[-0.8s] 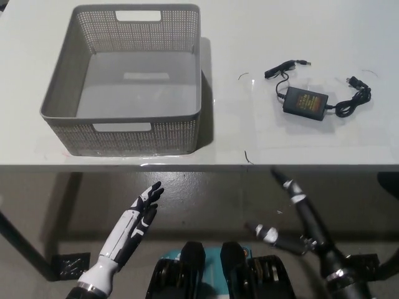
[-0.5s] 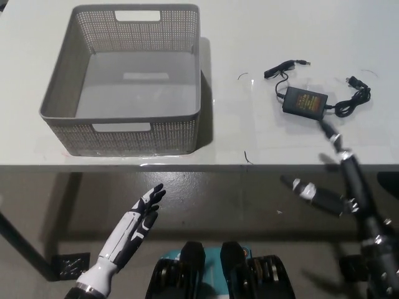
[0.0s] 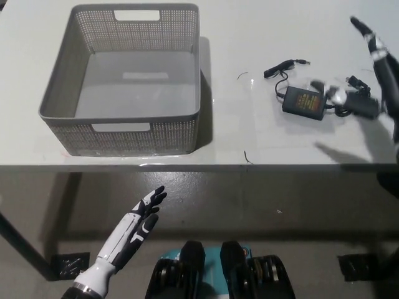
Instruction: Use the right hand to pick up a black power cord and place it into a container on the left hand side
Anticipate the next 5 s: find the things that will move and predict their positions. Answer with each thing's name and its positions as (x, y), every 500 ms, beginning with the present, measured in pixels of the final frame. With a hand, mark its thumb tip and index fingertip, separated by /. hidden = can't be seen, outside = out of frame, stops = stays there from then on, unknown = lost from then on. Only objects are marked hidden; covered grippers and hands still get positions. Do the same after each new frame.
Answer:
black power adapter with cord: (310, 100) (310, 100) (310, 100) (310, 100) (311, 100) (313, 100) (315, 91) (316, 73) (314, 36) (296, 3) (213, 8)
left robot hand: (156, 215)/(163, 186) (159, 219)/(166, 188) (159, 228)/(166, 196) (160, 232)/(167, 200) (161, 228)/(167, 196) (161, 221)/(168, 190) (161, 217)/(168, 186) (161, 215)/(168, 183) (161, 215)/(168, 183) (161, 214)/(168, 183) (163, 218)/(170, 186)
right robot hand: (312, 83)/(352, 18) (289, 59)/(310, 6) (298, 87)/(305, 43) (293, 111)/(298, 73) (284, 123)/(295, 86) (288, 116)/(301, 85) (294, 102)/(302, 72) (297, 81)/(303, 46) (296, 40)/(304, 16) (281, 2)/(288, 0) (192, 3)/(197, 0)

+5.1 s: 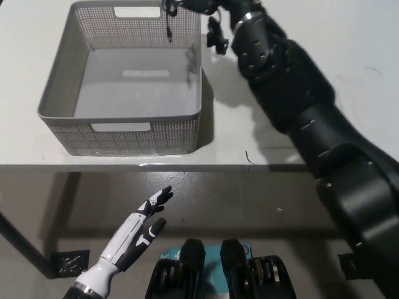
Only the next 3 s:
black power adapter with cord: (194, 10) (161, 20) (144, 68) (129, 110) stops
left robot hand: (164, 219)/(171, 186) (165, 220)/(171, 188) (167, 219)/(174, 186) (173, 224)/(177, 188) (178, 224)/(181, 187) (175, 241)/(177, 207) (165, 244)/(171, 212)
right robot hand: (171, 4)/(176, 0) (137, 7)/(141, 0) (109, 30)/(127, 0) (105, 57)/(121, 0) (115, 10)/(143, 0) (170, 75)/(194, 1) (240, 214)/(266, 148)

